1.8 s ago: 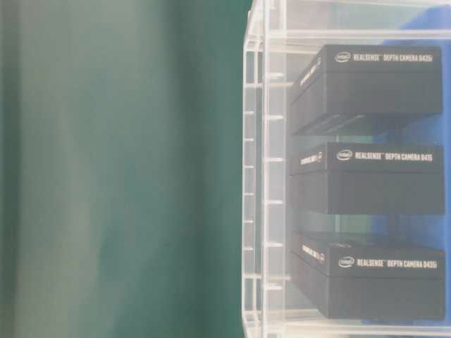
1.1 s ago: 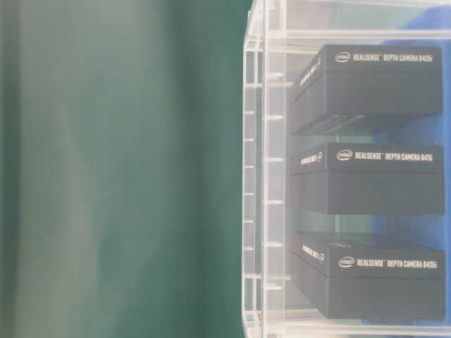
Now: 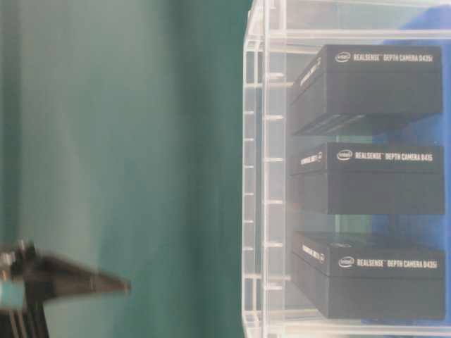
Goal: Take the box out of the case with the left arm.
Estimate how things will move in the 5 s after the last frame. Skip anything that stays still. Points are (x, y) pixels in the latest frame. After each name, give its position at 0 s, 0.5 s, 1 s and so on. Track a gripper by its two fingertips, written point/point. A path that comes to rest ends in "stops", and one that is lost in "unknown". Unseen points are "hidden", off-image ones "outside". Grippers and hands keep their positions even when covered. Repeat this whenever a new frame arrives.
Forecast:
robot's left gripper: outside/(123, 284) (146, 256)/(131, 169) (162, 207)/(145, 120) (162, 212)/(148, 126) (162, 212)/(148, 126) (162, 211)/(148, 125) (171, 214)/(159, 129) (223, 214)/(214, 130) (286, 222)/(280, 139) (312, 214)/(306, 133) (333, 218)/(329, 137)

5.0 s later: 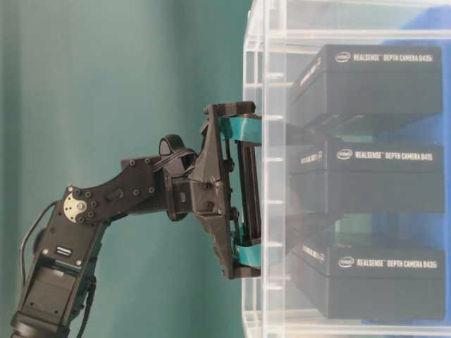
black RealSense D415 box: (368, 177) (360, 177) (351, 177) (343, 177) (214, 156) (152, 171) (151, 172) (152, 172) (152, 172) (144, 167) (134, 160)
robot's left gripper: (333, 218)/(329, 138) (334, 215)/(329, 137) (334, 200)/(330, 147) (301, 202)/(298, 149) (189, 184)/(182, 130) (140, 196)/(133, 142) (140, 197)/(133, 143) (140, 197)/(133, 143) (140, 197)/(134, 143) (141, 197)/(134, 142) (130, 191)/(122, 126)

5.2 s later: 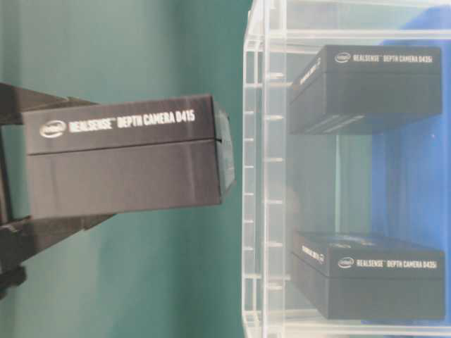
black RealSense D415 box: (129, 156) (166, 185) (203, 213) (399, 221) (431, 218) (443, 209) (444, 207) stops
robot's left gripper: (120, 194)/(110, 119) (95, 218)/(80, 118) (171, 243)/(166, 147) (339, 254)/(334, 162) (442, 259)/(435, 167) outside outside (370, 263)/(356, 117) (220, 231)/(205, 89) (237, 280)/(233, 142) outside/(188, 328)

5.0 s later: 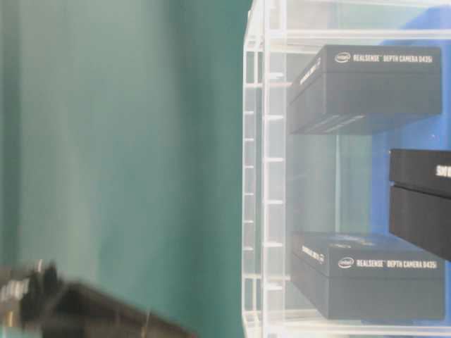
robot's left gripper: outside/(188, 326) outside outside outside outside outside outside/(172, 290) (181, 296)/(174, 211) (180, 297)/(173, 212) (187, 303)/(182, 218) (192, 306)/(188, 220)

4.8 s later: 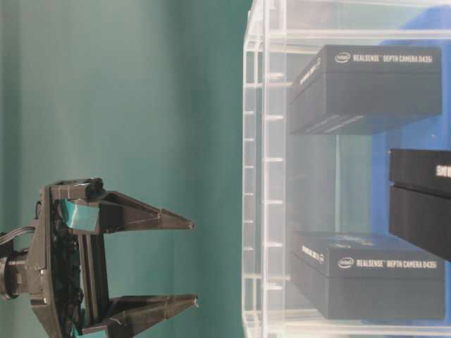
black RealSense D435i box: (368, 275) (368, 275) (368, 275) (368, 275) (368, 275) (368, 275) (366, 274) (299, 273) (180, 271) (129, 270) (129, 271)
robot's left gripper: (190, 304)/(186, 219) (204, 305)/(200, 220) (265, 315)/(264, 231) (312, 309)/(311, 226) (327, 307)/(326, 225) (325, 288)/(323, 237) (324, 289)/(321, 238) (276, 289)/(274, 237) (149, 292)/(143, 239) (106, 292)/(97, 238) (105, 292)/(96, 238)

